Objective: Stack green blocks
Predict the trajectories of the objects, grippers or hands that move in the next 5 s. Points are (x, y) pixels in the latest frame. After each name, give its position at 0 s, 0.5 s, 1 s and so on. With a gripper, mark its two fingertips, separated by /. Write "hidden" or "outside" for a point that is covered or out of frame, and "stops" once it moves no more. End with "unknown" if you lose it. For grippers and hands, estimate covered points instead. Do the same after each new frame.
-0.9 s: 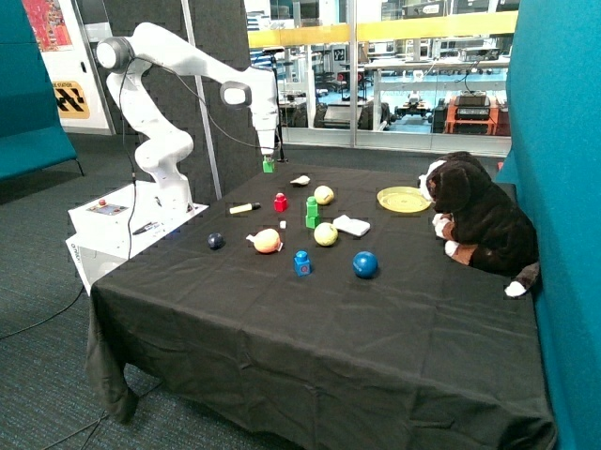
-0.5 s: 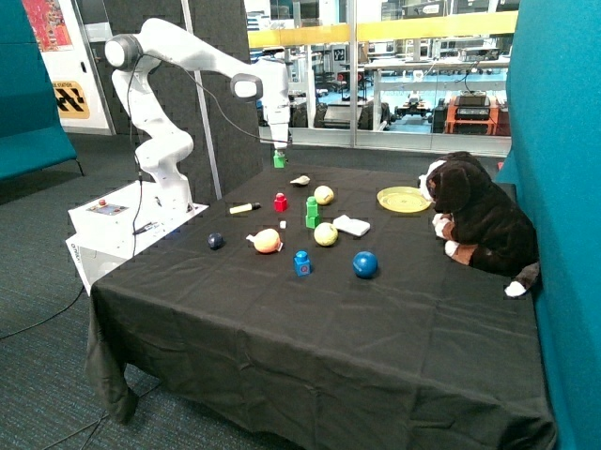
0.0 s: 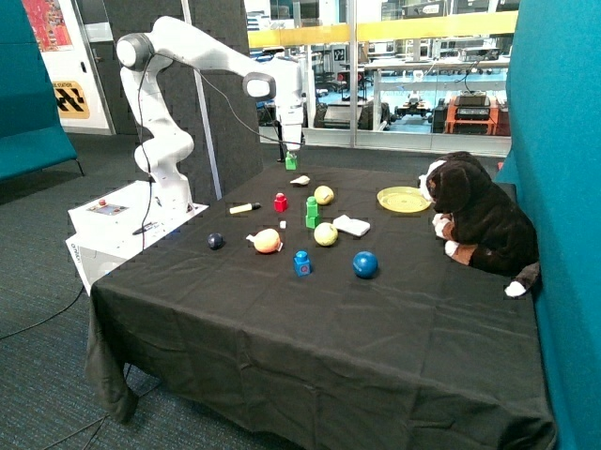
green toy block: (291, 162) (302, 163) (309, 168) (312, 172) (313, 177) (314, 182) (315, 186) (315, 188) (313, 190) stops
gripper: (293, 158)/(292, 156) (304, 159)/(304, 156) (311, 162)/(311, 160) (315, 167)/(315, 164) (314, 172)/(315, 170) (315, 177)/(316, 174) (315, 182)/(316, 179) (315, 184)/(316, 181) (314, 185)/(315, 182) (310, 185)/(311, 182) (309, 185)/(310, 182)

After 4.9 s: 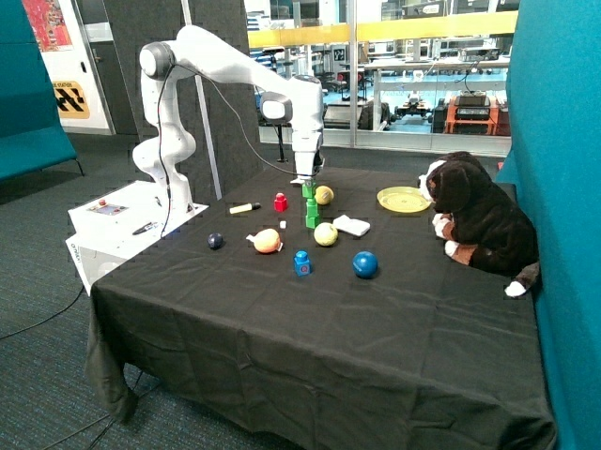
gripper: (309, 185)/(310, 182) (311, 186)/(312, 183) (313, 189)/(314, 186) (313, 192)/(313, 189) (312, 192)/(313, 189) (310, 192)/(310, 189) (309, 192)/(310, 189) (309, 195)/(311, 186) (308, 192)/(310, 182) (301, 183)/(304, 173) (291, 179)/(295, 170)

